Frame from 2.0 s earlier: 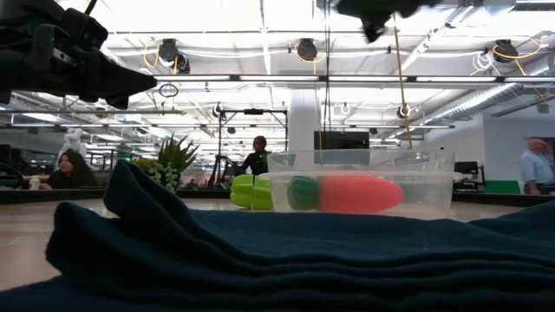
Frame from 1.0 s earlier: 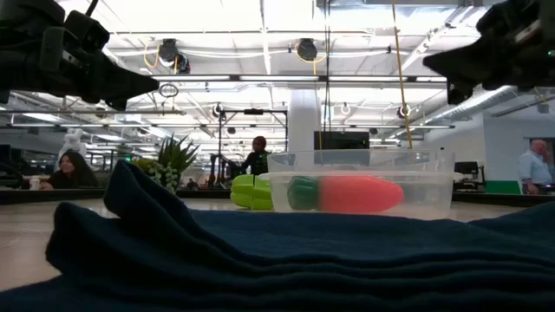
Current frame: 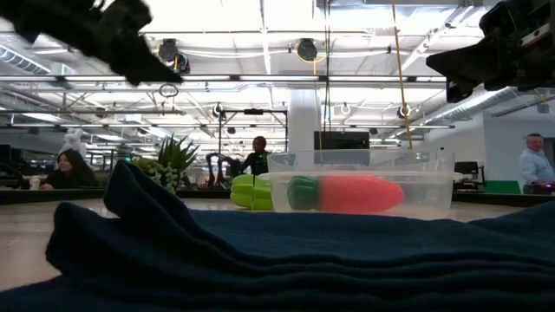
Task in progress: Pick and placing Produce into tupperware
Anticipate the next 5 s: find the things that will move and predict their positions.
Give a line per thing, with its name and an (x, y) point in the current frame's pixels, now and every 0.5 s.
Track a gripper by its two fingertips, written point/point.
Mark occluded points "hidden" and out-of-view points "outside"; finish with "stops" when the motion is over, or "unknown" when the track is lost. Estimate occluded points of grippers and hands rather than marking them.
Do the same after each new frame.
green toy starfruit: (255, 192) (255, 192) (255, 192) (255, 192) (255, 192) (255, 192) (255, 192) (255, 192) (255, 187) (257, 167) (259, 146)
robot's left gripper: (184, 81)/(184, 81) (230, 78)/(230, 78) (249, 82)/(249, 82) (266, 113)/(266, 113) (270, 118)/(268, 115) (261, 149)/(257, 141) (260, 189)/(255, 188) (262, 204)/(254, 210) (264, 205)/(257, 208) (260, 205)/(256, 206) (263, 175)/(260, 175)

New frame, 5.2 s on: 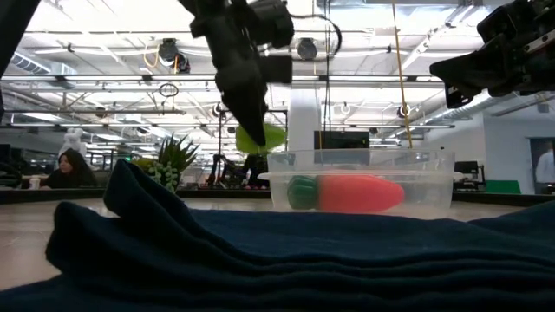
green toy starfruit: (260, 138) (285, 111) (327, 55) (358, 86) (386, 117) (395, 140) (399, 158) (397, 169) (393, 177) (389, 186) (388, 187)
robot's left gripper: (266, 153)/(263, 150) (293, 123)/(294, 114) (340, 70)/(338, 50) (382, 108)/(384, 93) (400, 125)/(402, 107) (413, 151)/(416, 136) (419, 175)/(419, 167) (419, 175)/(416, 170) (417, 179)/(415, 173) (417, 179)/(412, 170) (429, 146)/(425, 131)

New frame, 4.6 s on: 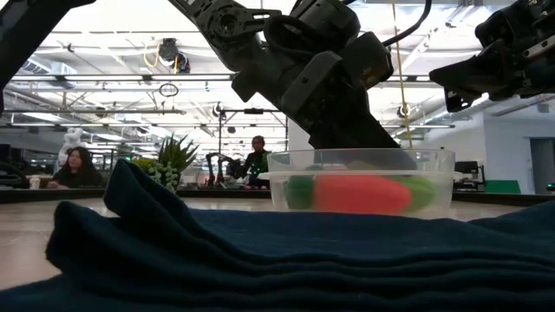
robot's left gripper: (417, 179)/(412, 170) (429, 125)/(423, 109) (360, 8)/(360, 7) outside (203, 7)/(203, 7) (167, 31)/(167, 31) (165, 22)/(165, 22) (143, 39)/(143, 39) (131, 37)/(131, 37) (135, 50)/(135, 50) (138, 67)/(138, 67)
robot's right gripper: (429, 80)/(429, 80) (429, 80)/(429, 80) (430, 77)/(430, 77) (430, 68)/(430, 68) (426, 61)/(426, 61) (427, 64)/(427, 64) stops

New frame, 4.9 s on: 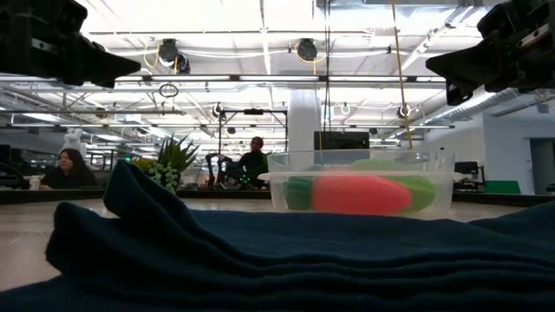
robot's left gripper: (139, 68)/(139, 68) (136, 74)/(136, 74) (136, 92)/(136, 92) (131, 94)/(131, 94) (130, 96)/(130, 96) stops
robot's right gripper: (427, 68)/(427, 68) (427, 71)/(427, 71) (427, 73)/(427, 73) (428, 83)/(428, 83) (427, 69)/(427, 69) stops

